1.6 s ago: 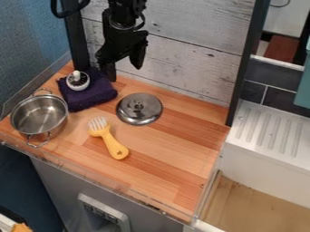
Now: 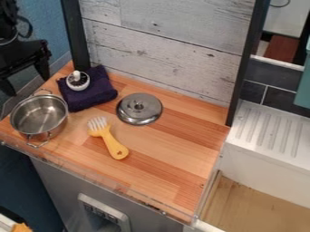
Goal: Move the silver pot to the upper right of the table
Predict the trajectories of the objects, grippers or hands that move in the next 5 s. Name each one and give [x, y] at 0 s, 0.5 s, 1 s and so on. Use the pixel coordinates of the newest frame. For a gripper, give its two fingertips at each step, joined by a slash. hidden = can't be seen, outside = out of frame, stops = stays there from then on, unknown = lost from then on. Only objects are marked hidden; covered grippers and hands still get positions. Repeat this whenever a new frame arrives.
silver pot: [39, 118] [39, 118] [39, 118] [39, 118] [41, 117] [44, 111] [46, 102] [53, 89] [97, 76] [151, 87] [174, 104]
black robot gripper: [13, 95]/[46, 80] [5, 105]/[34, 92] [1, 116]/[29, 103] [3, 126]/[34, 114] [11, 128]/[35, 119] [17, 126]/[31, 119] [19, 118]/[26, 113] [25, 103]/[31, 99] [71, 88]/[77, 84] [122, 96]/[129, 93] [146, 111]/[152, 108]

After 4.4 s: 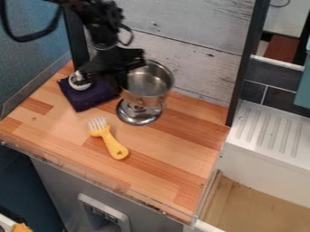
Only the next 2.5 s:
silver pot: [146, 83] [169, 100] [184, 112] [187, 116] stops
black robot gripper: [118, 93]/[124, 90] [141, 108]/[148, 105] [155, 120]/[164, 116] [155, 127]/[168, 123] [148, 125]/[174, 120] [144, 112]/[177, 105]

